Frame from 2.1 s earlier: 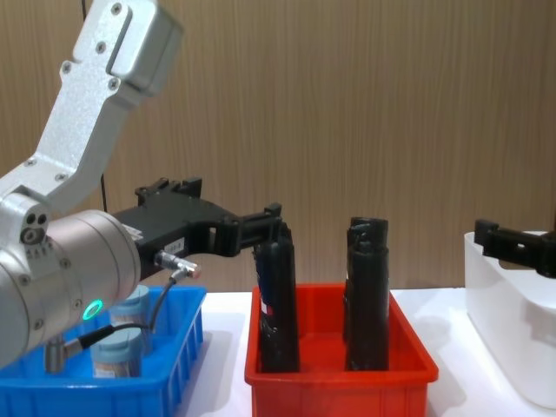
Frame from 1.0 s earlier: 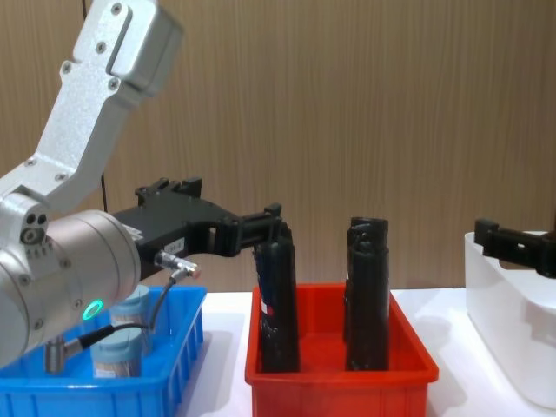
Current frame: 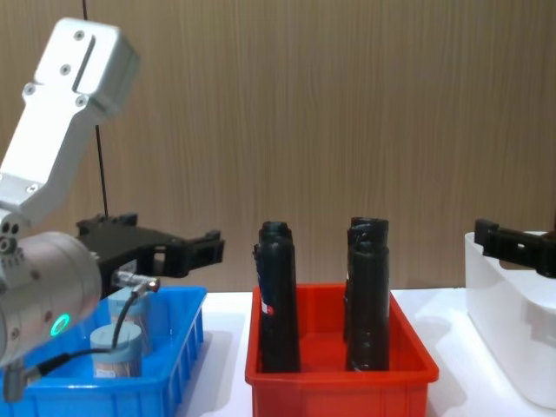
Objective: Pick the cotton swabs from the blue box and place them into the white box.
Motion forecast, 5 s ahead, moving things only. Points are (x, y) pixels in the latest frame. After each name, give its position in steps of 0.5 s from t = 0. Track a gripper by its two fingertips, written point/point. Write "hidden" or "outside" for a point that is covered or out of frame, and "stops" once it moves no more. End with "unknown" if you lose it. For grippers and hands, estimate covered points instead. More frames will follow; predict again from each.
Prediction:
clear swab jar with light blue lid: (117, 361) (117, 361) (117, 361) (117, 361) (117, 361) (117, 361) (117, 361) (115, 356) (122, 314) (160, 261) (210, 214)
left gripper: (218, 247)/(131, 226) (169, 279)/(83, 264) (145, 291)/(63, 280) (146, 298)/(70, 289) (154, 313)/(85, 305) (159, 326)/(95, 318) (160, 336)/(101, 328) (147, 332)/(105, 326) (154, 289)/(111, 282) (191, 233)/(147, 226) (240, 184)/(197, 177)

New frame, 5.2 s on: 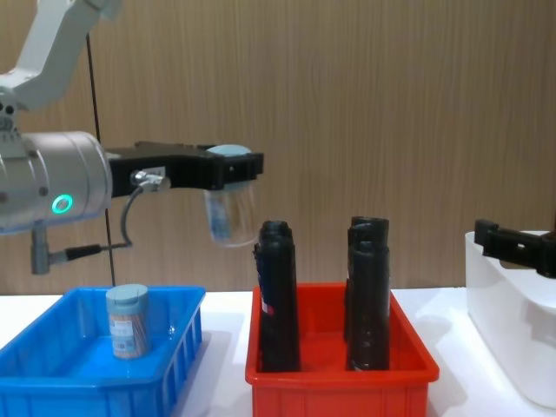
clear swab jar with light blue lid: (230, 195) (265, 193) (290, 193) (318, 187) (339, 182) (346, 178) stops
left gripper: (260, 164)/(216, 157) (294, 158)/(253, 153) (318, 155)/(279, 152) (347, 145)/(308, 143) (367, 138)/(328, 136) (374, 135)/(335, 133) stops
right gripper: (479, 234)/(554, 217) (479, 234)/(554, 217) (479, 234)/(554, 217) (479, 234)/(554, 217) (478, 234)/(554, 218) (465, 246)/(543, 227) (435, 261)/(509, 237) (406, 253)/(475, 225) (384, 231)/(453, 204) (359, 222)/(425, 199) (333, 213)/(398, 193)

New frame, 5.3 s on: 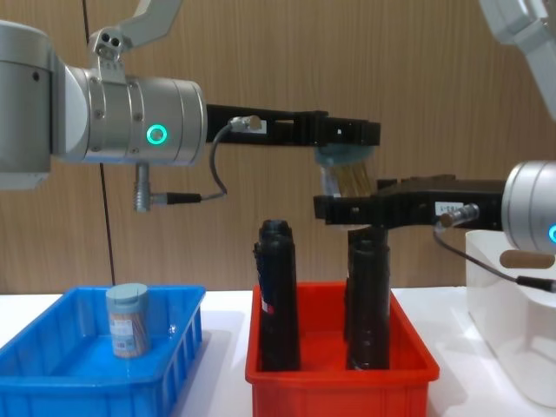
clear swab jar with light blue lid: (347, 177) (347, 177) (347, 177) (345, 175) (348, 174) (351, 173) (369, 184) (398, 204) (444, 215) (509, 220) (547, 243)
right gripper: (318, 208)/(381, 190) (313, 209)/(380, 191) (316, 200)/(375, 188) (317, 194)/(362, 185) (319, 193)/(363, 185) (321, 193)/(365, 186) (339, 204)/(383, 198) (367, 224)/(411, 218) (414, 233)/(459, 228) (481, 237)/(525, 231) (534, 257)/(554, 250)

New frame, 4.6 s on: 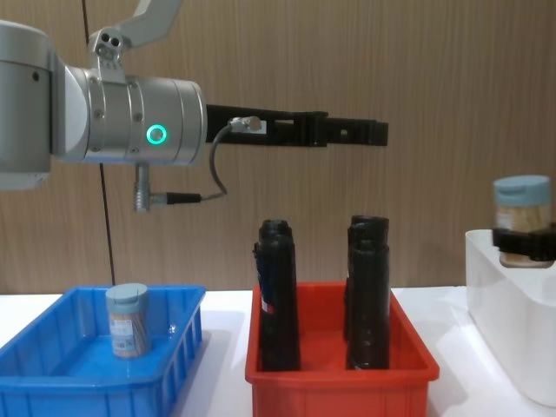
clear swab jar with light blue lid: (523, 222) (551, 249) hidden hidden hidden hidden hidden hidden hidden hidden hidden
left gripper: (384, 134)/(328, 132) (384, 134)/(328, 132) (384, 134)/(328, 132) (384, 134)/(328, 132) (384, 134)/(328, 132) (383, 135)/(328, 133) (370, 147)/(312, 141) (341, 174)/(276, 160) (311, 201)/(240, 178) (285, 218)/(206, 189) (277, 220)/(197, 190)
right gripper: (495, 238)/(539, 232) (542, 262)/(554, 255) outside outside outside outside outside outside outside (493, 246)/(554, 230) (481, 236)/(554, 220)

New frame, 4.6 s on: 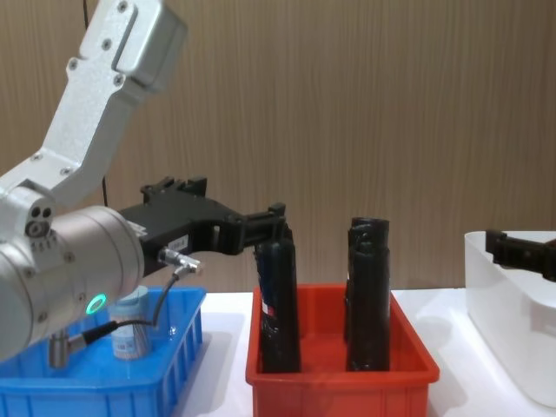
right gripper: (489, 244)/(554, 228) (479, 235)/(554, 218) (479, 235)/(554, 218) (459, 248)/(531, 233) (440, 262)/(507, 248) (419, 272)/(480, 259) (398, 276)/(453, 264) (377, 284)/(429, 271) (358, 292)/(409, 277) (350, 294)/(400, 279) (347, 290)/(391, 276)

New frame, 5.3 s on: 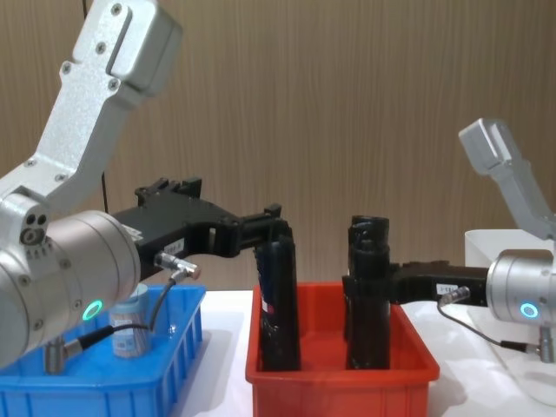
black garbage bag roll: (368, 314) (371, 307) (385, 266) (406, 201) (469, 165) (527, 142) hidden hidden hidden hidden hidden
right gripper: (346, 286)/(383, 275) (349, 275)/(386, 266) (364, 231)/(401, 225) (385, 165)/(423, 161) (446, 129)/(485, 125) (503, 106)/(543, 102) outside outside outside outside outside

